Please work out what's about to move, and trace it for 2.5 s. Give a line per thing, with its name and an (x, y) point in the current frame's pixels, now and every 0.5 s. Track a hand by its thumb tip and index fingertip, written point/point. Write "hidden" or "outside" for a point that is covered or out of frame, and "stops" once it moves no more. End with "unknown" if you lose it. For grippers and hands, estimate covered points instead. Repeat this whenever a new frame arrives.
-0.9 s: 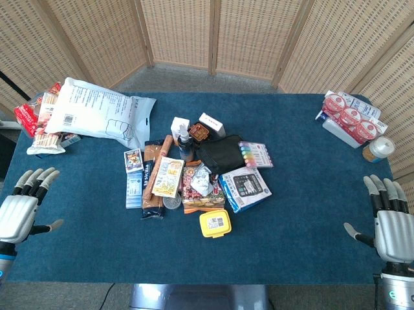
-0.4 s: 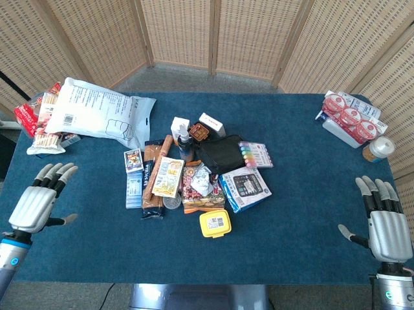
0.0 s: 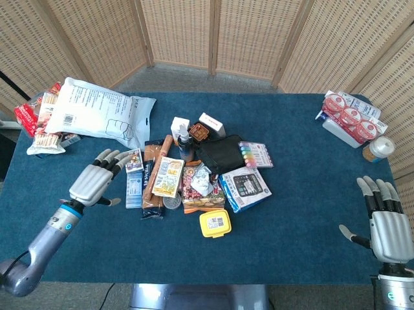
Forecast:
yellow and white printed packet: (168, 177) (168, 177) (168, 177) (163, 178) (156, 172) (148, 161)
left robot hand: (120, 200)/(132, 156) (142, 196)/(161, 155) (163, 194)/(181, 156) (161, 190)/(175, 158) (153, 182)/(163, 150) (145, 173)/(151, 138)

